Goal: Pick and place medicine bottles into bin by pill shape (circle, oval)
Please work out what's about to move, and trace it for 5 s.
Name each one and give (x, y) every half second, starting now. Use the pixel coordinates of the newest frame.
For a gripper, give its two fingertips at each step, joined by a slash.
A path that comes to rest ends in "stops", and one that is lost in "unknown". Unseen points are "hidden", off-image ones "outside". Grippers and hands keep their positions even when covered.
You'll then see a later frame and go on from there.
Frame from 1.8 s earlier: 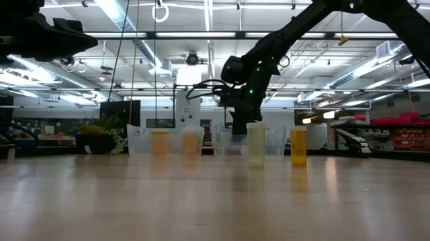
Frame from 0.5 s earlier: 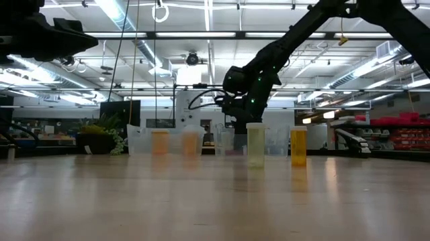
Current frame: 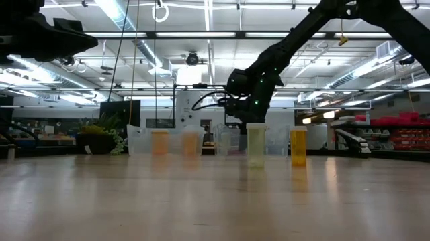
clear blue bottle with pink pills: (237, 151) (240, 150) (244, 144) (253, 135) (262, 126) (271, 116) (267, 89) (266, 82) (255, 73) (237, 57) (226, 47)
robot's left gripper: (97, 42)/(93, 42) (97, 42)/(93, 42) (97, 42)/(93, 42) (97, 42)/(93, 42) (97, 42)/(93, 42) (97, 42)/(93, 42) outside (112, 28)/(111, 25) (144, 35)/(144, 31) (186, 54)/(189, 44) (214, 61)/(221, 51)
robot's right gripper: (241, 151)/(244, 151) (240, 150)/(240, 150) (253, 144)/(252, 144) (282, 128)/(280, 126) (286, 121)/(283, 118) (283, 110)/(279, 107) (279, 81)/(276, 83) (285, 82)/(280, 84) (264, 68)/(259, 73) (245, 50)/(240, 56) (235, 45)/(232, 52)

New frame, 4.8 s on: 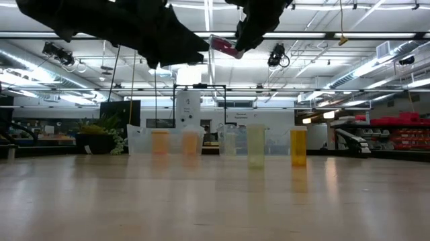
clear blue bottle with pink pills: (226, 47) (227, 48) (227, 48) (228, 49) (228, 48) (230, 34) (236, 2) (261, 157) stops
robot's left gripper: (203, 58)/(208, 48) (221, 55)/(229, 46) (222, 51)/(229, 44) (223, 50)/(227, 46) (222, 49)/(226, 45) (224, 36)/(229, 31) (229, 0)/outside (232, 19)/(234, 13) (223, 66)/(226, 61) (203, 100)/(206, 96) (192, 109)/(195, 105)
robot's right gripper: (240, 48)/(236, 55) (238, 45)/(234, 52) (240, 50)/(238, 56) (241, 50)/(239, 57) (242, 46)/(239, 53) outside/(248, 7) outside outside (286, 74)/(272, 74) (315, 106)/(299, 108) (320, 128)/(303, 127)

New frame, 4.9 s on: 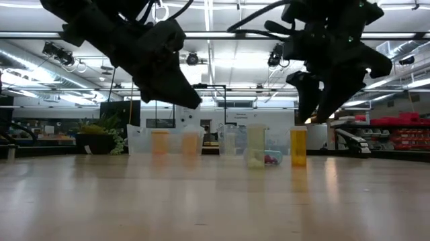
amber pill bottle: (298, 147) (298, 147) (298, 147) (286, 134) (263, 114) (265, 121) (267, 139) (265, 142) stops
robot's left gripper: (196, 107)/(199, 102) (181, 119)/(183, 116) (181, 119)/(184, 116) (181, 119)/(184, 116) (182, 118)/(185, 115) stops
robot's right gripper: (321, 122)/(304, 122) (310, 143)/(293, 141) (305, 137)/(291, 137) (291, 129)/(282, 129) (259, 102)/(254, 101) (265, 113)/(264, 112) (264, 137)/(264, 136) (263, 141)/(263, 140) (262, 140)/(262, 139) (258, 128)/(258, 128) (243, 110)/(240, 112)

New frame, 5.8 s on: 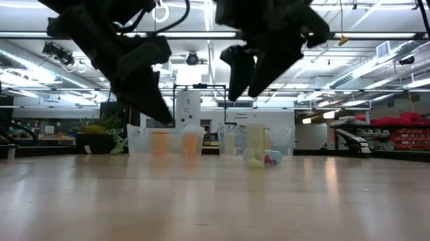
yellow-green pill bottle: (256, 145) (256, 145) (256, 145) (252, 138) (244, 110) (242, 99) (244, 135) (247, 143) stops
robot's left gripper: (167, 124)/(170, 122) (163, 108)/(166, 106) (164, 107)/(167, 106) (164, 107)/(167, 106) (165, 106)/(168, 105) (167, 103)/(171, 102) (167, 103)/(171, 102) (167, 103)/(171, 102) (167, 103)/(171, 102) (166, 104)/(170, 103) (163, 107)/(167, 106)
robot's right gripper: (255, 94)/(235, 99) (258, 115)/(239, 118) (270, 140)/(250, 140) (257, 138)/(247, 138) (238, 95)/(233, 96) (241, 93)/(241, 94) (242, 131)/(243, 132) (243, 141)/(244, 141) (243, 141)/(245, 141) (237, 121)/(239, 122) (219, 93)/(215, 97)

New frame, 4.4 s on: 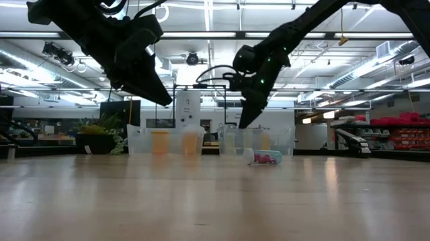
clear blue bottle with pink pills: (263, 157) (263, 157) (263, 157) (263, 157) (263, 157) (254, 124) (245, 52) (251, 17) hidden (253, 5) hidden
robot's left gripper: (167, 104)/(170, 102) (165, 105)/(169, 103) (144, 120)/(147, 120) (142, 120)/(145, 121) (145, 119)/(148, 118) (146, 118)/(149, 118) (185, 89)/(189, 88) (225, 30)/(228, 27) (236, 34)/(243, 26) (256, 28)/(265, 21) (257, 15)/(264, 8)
robot's right gripper: (240, 127)/(242, 128) (220, 96)/(218, 100) (250, 131)/(236, 132) (267, 159)/(251, 154) (270, 164)/(261, 162) (257, 144)/(252, 143) (238, 42)/(234, 47) outside outside outside outside

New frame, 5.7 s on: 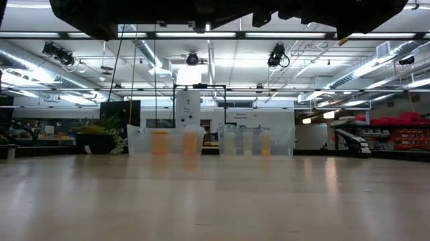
clear blue bottle with pink pills: hidden hidden (203, 157) (202, 156) (202, 156) (202, 156) (202, 156) (205, 153) (208, 150) (219, 105) (233, 40)
robot's left gripper: (258, 3)/outside (258, 5)/(262, 1) (251, 31)/(256, 28) (233, 67)/(234, 67) (215, 93)/(217, 93) (201, 104)/(203, 106) (184, 82)/(186, 83) (185, 82)/(187, 83) (185, 83)/(187, 83) (183, 84)/(187, 84) (198, 64)/(205, 61)
robot's right gripper: outside outside (257, 17)/(248, 26) (273, 100)/(266, 102) (251, 106)/(246, 109) (226, 128)/(224, 127) (206, 142)/(207, 138) (205, 159)/(208, 153) (209, 160)/(210, 157) (224, 109)/(224, 108) (237, 38)/(234, 42)

